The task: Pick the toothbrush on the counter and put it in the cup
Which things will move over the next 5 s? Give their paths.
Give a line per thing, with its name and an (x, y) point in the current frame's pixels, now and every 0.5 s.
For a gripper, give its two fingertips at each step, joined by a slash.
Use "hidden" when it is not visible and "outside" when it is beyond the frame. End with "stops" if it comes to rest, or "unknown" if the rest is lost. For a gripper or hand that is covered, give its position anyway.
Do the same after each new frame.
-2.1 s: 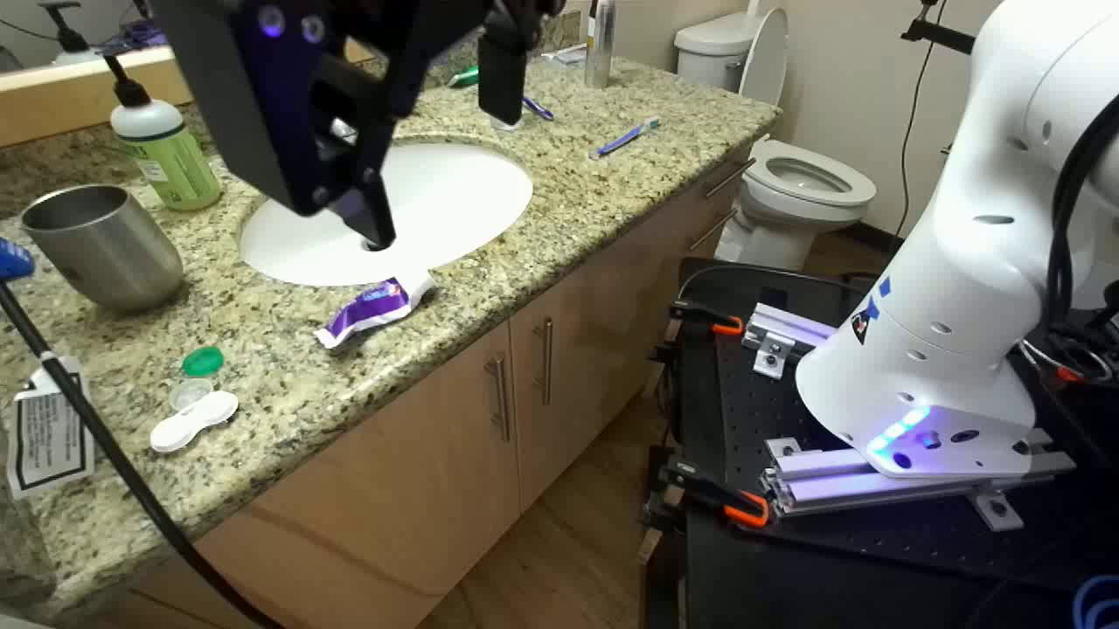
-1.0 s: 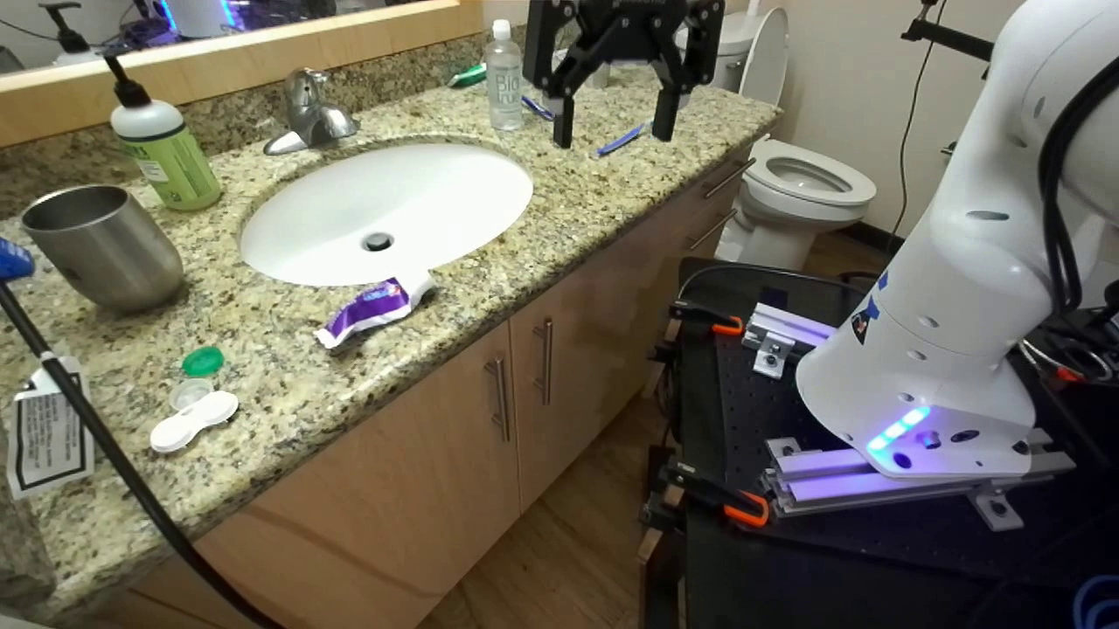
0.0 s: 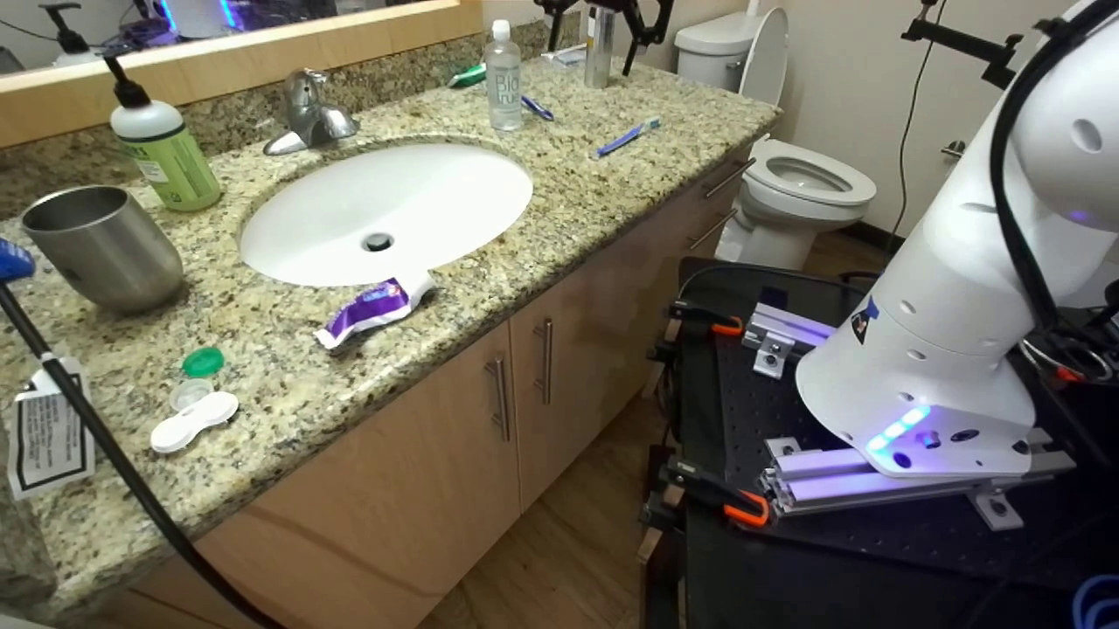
blue toothbrush: (628, 138) (628, 138) (628, 138) (628, 138) (628, 138) (625, 136) (636, 93) (651, 30) (626, 8) (594, 2) hidden
black two-finger gripper: (549, 52)/(626, 73) (615, 78)/(667, 93) (629, 97)/(673, 109) (633, 111)/(671, 121) (638, 126)/(668, 133) (640, 125)/(654, 128) (652, 74)/(659, 76) (664, 14)/(671, 16) outside outside outside

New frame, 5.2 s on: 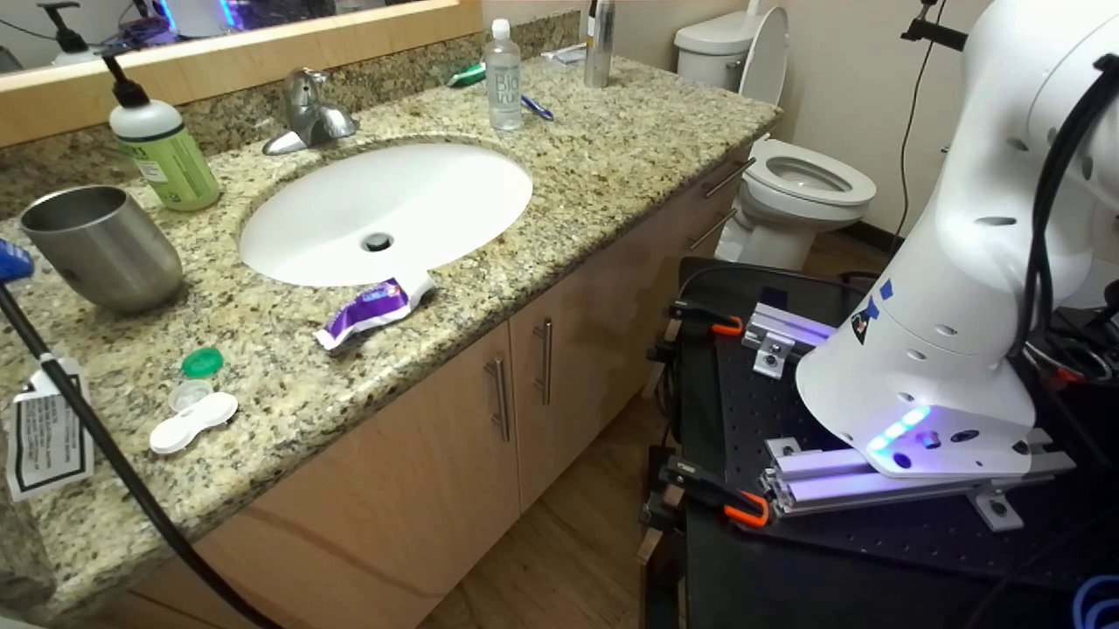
blue toothbrush: hidden hidden (240, 9) (163, 34) (121, 69) (46, 67) hidden hidden hidden hidden hidden
black two-finger gripper: outside outside outside outside (108, 31)/(126, 31) (37, 20)/(54, 20) (28, 52)/(45, 52) (51, 111)/(68, 111) (42, 114)/(59, 114) (29, 60)/(46, 60) (52, 80)/(69, 79)

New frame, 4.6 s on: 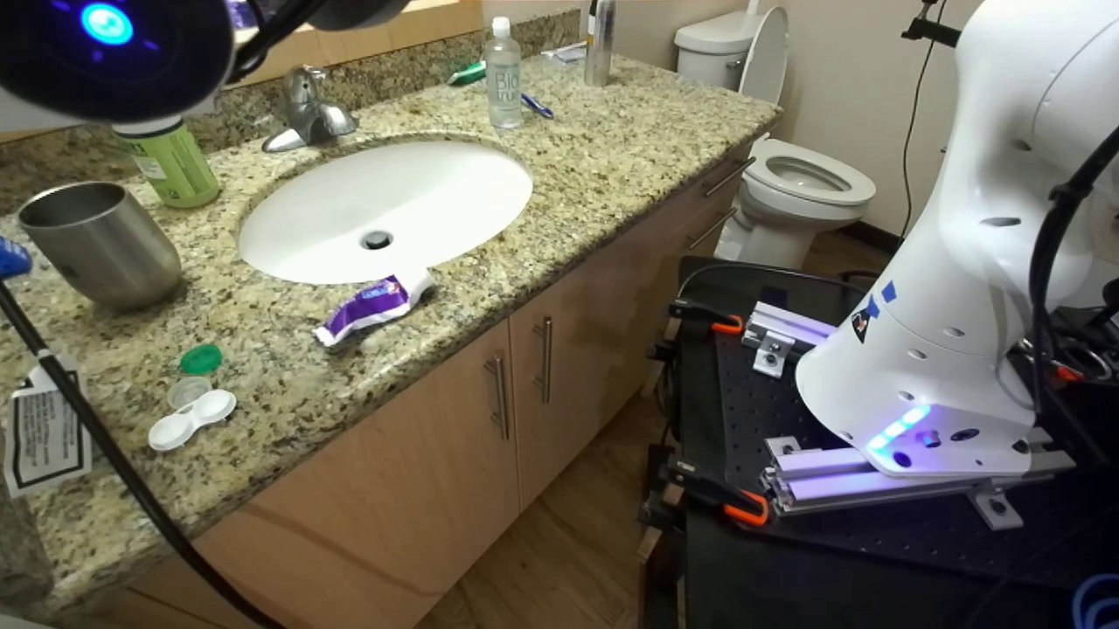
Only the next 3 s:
black two-finger gripper: (26, 49)/(44, 49) (57, 87)/(75, 85) (75, 108)/(93, 105) (89, 133)/(107, 129) (106, 165)/(124, 159) (108, 207)/(126, 200) (86, 197)/(103, 190)

